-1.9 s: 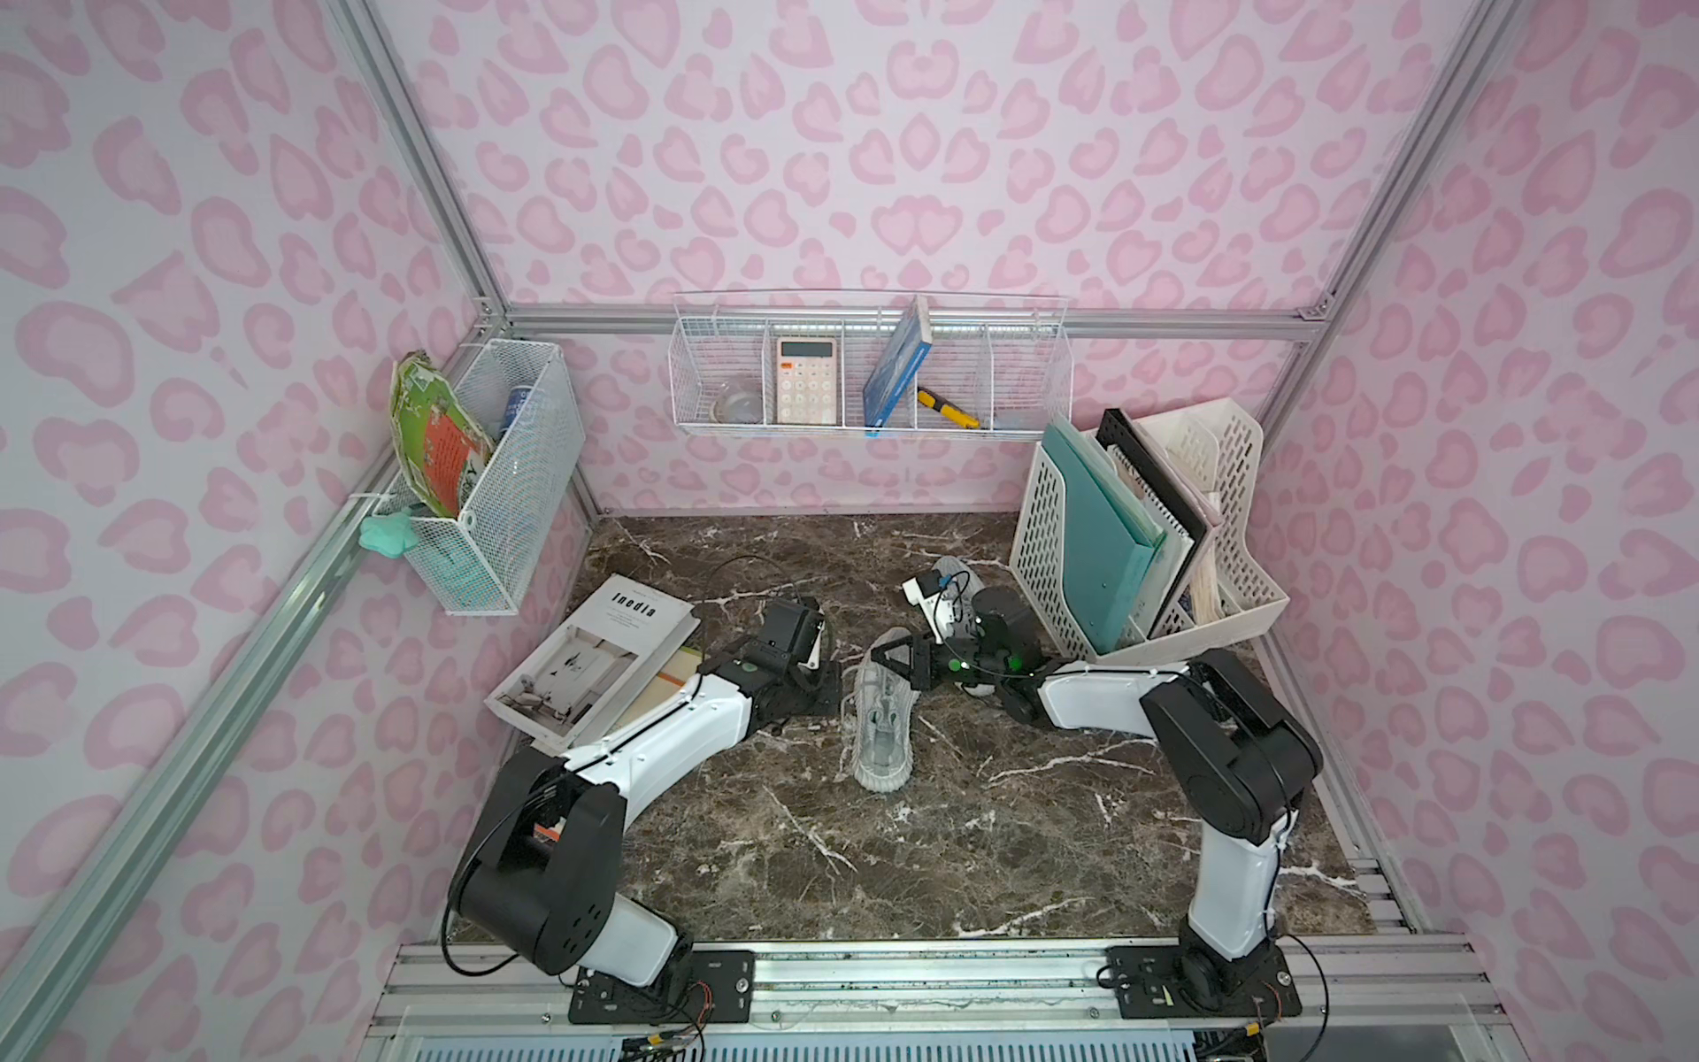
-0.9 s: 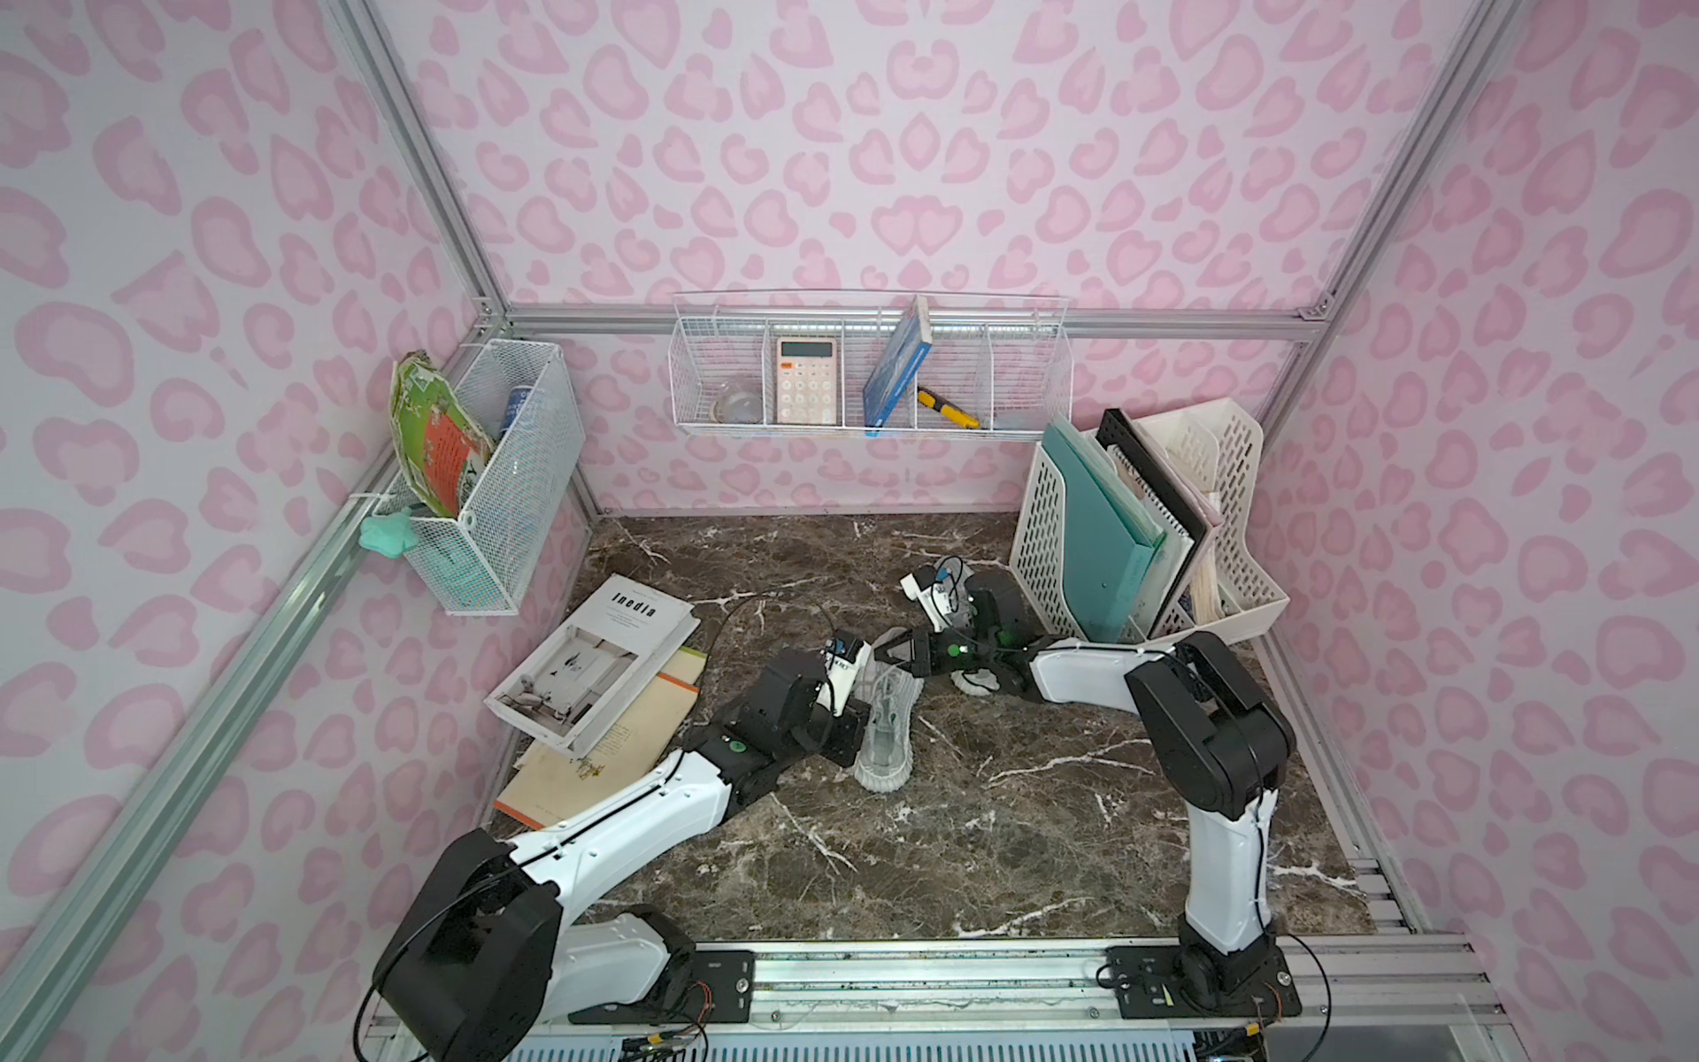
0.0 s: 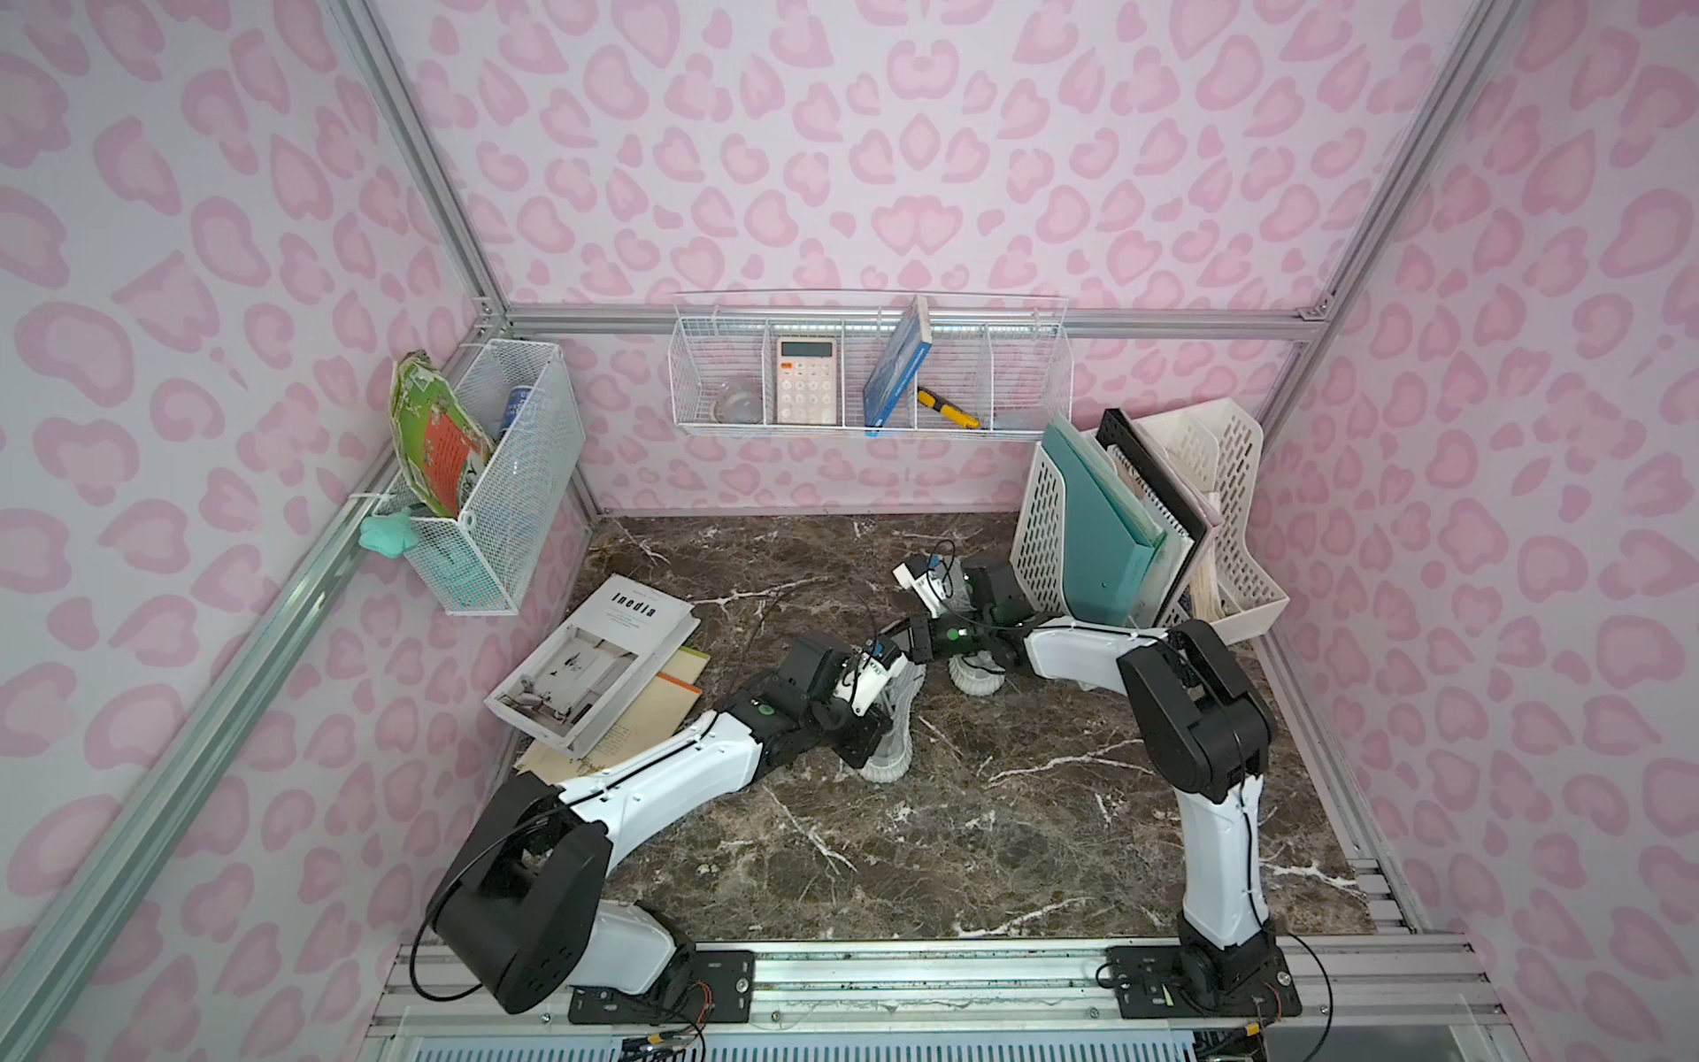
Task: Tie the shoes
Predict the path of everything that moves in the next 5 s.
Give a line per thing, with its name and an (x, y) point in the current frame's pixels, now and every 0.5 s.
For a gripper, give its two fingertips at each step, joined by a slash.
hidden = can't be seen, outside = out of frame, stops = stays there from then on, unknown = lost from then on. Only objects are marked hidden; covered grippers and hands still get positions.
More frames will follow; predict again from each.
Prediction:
robot's left gripper: (891, 721)/(892, 722) (899, 706)/(912, 717) (864, 702)/(884, 715) (860, 679)/(884, 690) (865, 678)/(887, 688) (870, 676)/(889, 685) (882, 678)/(892, 682) stops
robot's right gripper: (872, 646)/(872, 646) (871, 649)/(871, 649) (872, 651)/(872, 651) (872, 652)/(872, 652) (871, 652)/(871, 652) (871, 655)/(871, 655) (869, 655)/(869, 655) (869, 657)/(869, 657) (906, 644)/(913, 642) (899, 659)/(902, 658) (892, 683)/(894, 682)

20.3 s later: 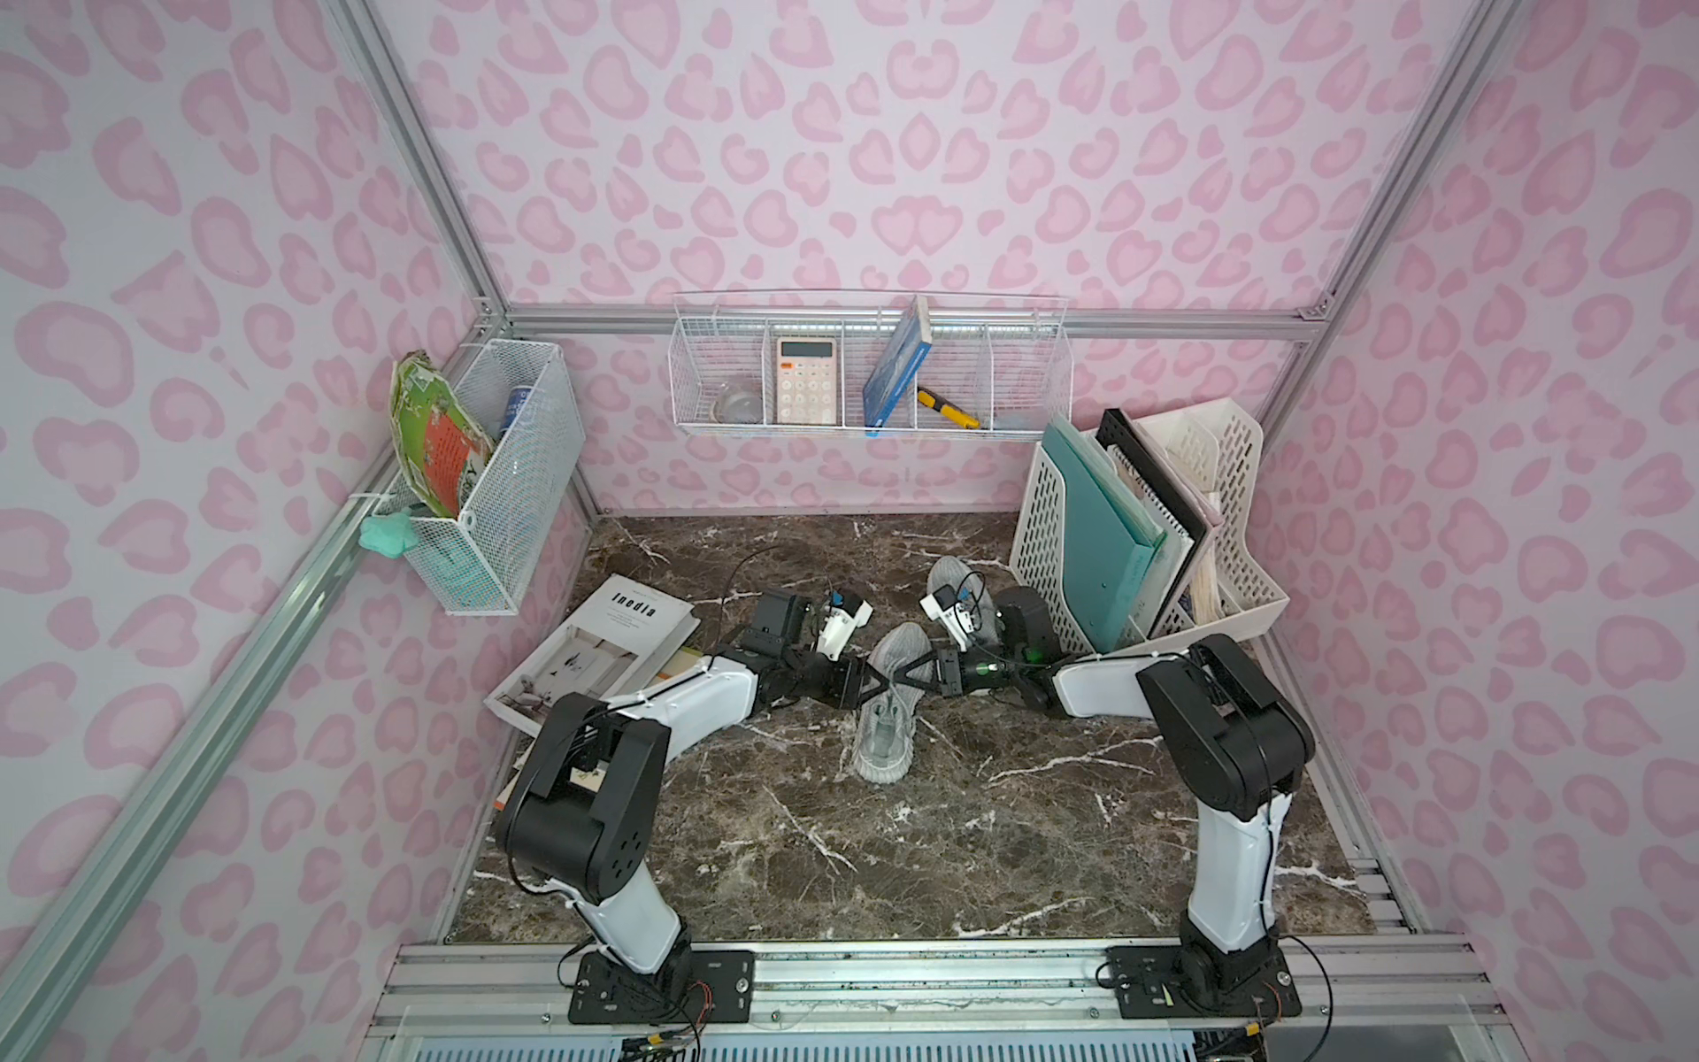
robot's left gripper: (873, 676)/(890, 683) (878, 675)/(895, 683) (884, 676)/(898, 682) (892, 676)/(904, 681) (882, 679)/(900, 686) (890, 729)/(910, 733) (886, 703)/(909, 711) (878, 689)/(899, 698) (891, 681)/(910, 690) (900, 687)/(918, 698) (904, 693)/(916, 700)
robot's right gripper: (896, 676)/(896, 676) (899, 675)/(899, 675) (900, 675)/(900, 675) (903, 674)/(903, 674) (909, 668)/(914, 666) (909, 669)/(915, 667) (918, 672)/(925, 668) (916, 685)/(923, 680) (932, 680)/(943, 673) (928, 690)/(936, 684) (927, 690)/(935, 685)

